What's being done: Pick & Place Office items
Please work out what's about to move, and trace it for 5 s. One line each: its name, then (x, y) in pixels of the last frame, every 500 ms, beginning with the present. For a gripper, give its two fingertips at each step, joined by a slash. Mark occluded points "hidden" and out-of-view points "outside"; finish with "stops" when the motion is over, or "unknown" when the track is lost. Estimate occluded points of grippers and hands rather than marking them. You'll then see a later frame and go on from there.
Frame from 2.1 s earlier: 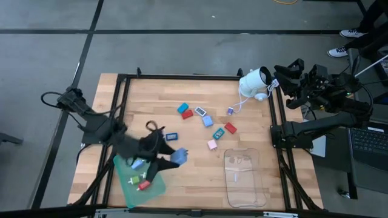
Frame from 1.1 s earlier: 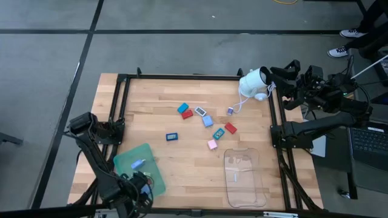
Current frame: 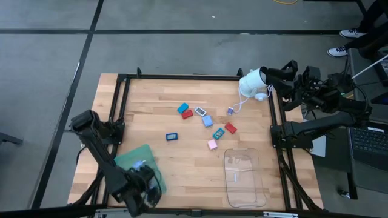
robot's left gripper: (148, 180)/(157, 189) (172, 119)/(181, 125) (210, 105)/(217, 109) (206, 119)/(209, 128) (207, 135)/(203, 145) (214, 134)/(215, 142) (213, 137)/(216, 145) (212, 142)/(215, 151) (209, 137)/(213, 145) (207, 133)/(212, 141) (204, 132)/(209, 140)
robot's right gripper: (268, 76)/(268, 69) (268, 75)/(268, 69) (272, 74)/(272, 67) (275, 72)/(275, 66) (275, 72)/(275, 66) stops

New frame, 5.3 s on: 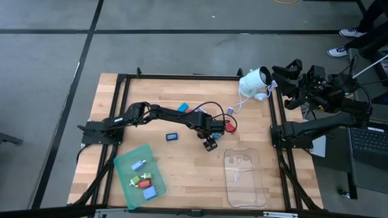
teal eraser: (218, 134) (218, 134) (222, 136) (232, 141) (236, 144) stops
robot's left gripper: (204, 133)/(209, 142) (204, 135)/(209, 144) (206, 135)/(209, 141) (207, 138)/(209, 140) (206, 137)/(210, 144) (206, 136)/(212, 146) (209, 132)/(215, 141) (212, 129)/(218, 138) (211, 133)/(217, 142) (211, 134)/(215, 139) (225, 133)/(228, 138)

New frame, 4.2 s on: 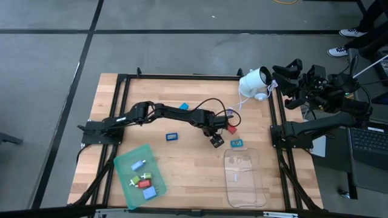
pink charger: (219, 130) hidden hidden (228, 97) (181, 131) (158, 163) hidden hidden hidden (144, 171) (144, 171)
robot's left gripper: (211, 133)/(216, 140) (213, 134)/(217, 139) (231, 128)/(234, 133) (228, 93)/(232, 101) (181, 126)/(185, 135) (159, 159)/(165, 164) (147, 168)/(153, 173) (136, 166)/(144, 172) (160, 160)/(170, 165) (155, 82)/(167, 89) (168, 65)/(175, 75)
robot's right gripper: (273, 73)/(273, 67) (273, 73)/(273, 67) (273, 74)/(273, 67) (272, 74)/(273, 67) (272, 75)/(272, 68) (272, 75)/(272, 68) (271, 76)/(271, 69) (271, 76)/(271, 70) (274, 70)/(274, 64) (253, 69)/(255, 63) (227, 77)/(231, 72)

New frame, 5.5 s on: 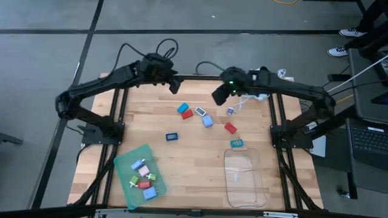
light blue charger: (207, 121) (207, 121) (207, 121) (207, 121) (208, 122) (209, 123) (205, 122) (196, 120) (186, 117) (180, 115) (179, 115)
robot's left gripper: (178, 73)/(184, 79) (172, 81)/(177, 85) (175, 84)/(178, 88) (177, 86)/(178, 91) (176, 88)/(177, 92) (175, 89)/(177, 93) (175, 89)/(177, 93) (175, 89)/(177, 93) (176, 88)/(176, 94) (173, 83)/(172, 91) (171, 105)/(166, 114)
robot's right gripper: (216, 90)/(221, 86) (208, 104)/(213, 101) (202, 119)/(208, 116) (201, 122)/(212, 117) (204, 126)/(213, 122) (205, 128)/(214, 124) (205, 128)/(213, 123) (206, 127)/(212, 124) (190, 128)/(195, 124) (180, 120)/(181, 119) (180, 120)/(180, 120)

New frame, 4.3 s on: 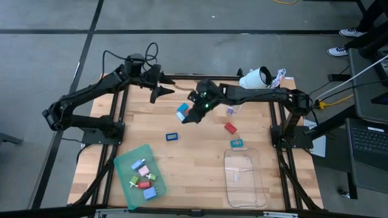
light blue charger: (181, 116) (180, 115) (179, 114) (178, 114) (179, 116) (178, 118) (167, 122) (149, 133) (139, 146) (132, 155) (130, 160)
robot's left gripper: (175, 84)/(175, 91) (171, 95)/(168, 104) (173, 106)/(168, 116) (182, 108)/(176, 118) (182, 113)/(177, 120) (181, 115)/(178, 120) (172, 119)/(169, 123) (148, 133)/(146, 136) (139, 143)/(139, 146) (127, 152)/(127, 156) (129, 152)/(132, 160)
robot's right gripper: (182, 123)/(184, 120) (180, 120)/(180, 119) (181, 120)/(180, 120) (181, 121)/(180, 121) (181, 122)/(180, 122) (182, 124)/(181, 123) (193, 136)/(195, 131) (199, 124)/(203, 119) (200, 121)/(203, 115) stops

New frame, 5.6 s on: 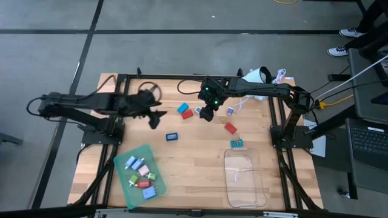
small purple charger: (230, 111) (230, 111) hidden hidden hidden hidden hidden (227, 111) (222, 110) (214, 107) hidden
robot's left gripper: (162, 104)/(167, 112) (181, 99)/(186, 106) (175, 92)/(180, 99) (174, 87)/(178, 95) (174, 86)/(178, 94) (172, 90)/(176, 98) (172, 91)/(175, 98) (172, 91)/(175, 99) (171, 91)/(174, 98) (168, 80)/(171, 86) (163, 66)/(167, 77)
robot's right gripper: (200, 118)/(203, 113) (194, 118)/(195, 114) (225, 123)/(230, 117) (226, 114)/(233, 111) (226, 111)/(233, 110) (223, 114)/(231, 113) (226, 110)/(233, 110) (222, 112)/(230, 112) (219, 113)/(223, 113) (194, 95)/(198, 94) (174, 77)/(176, 77)

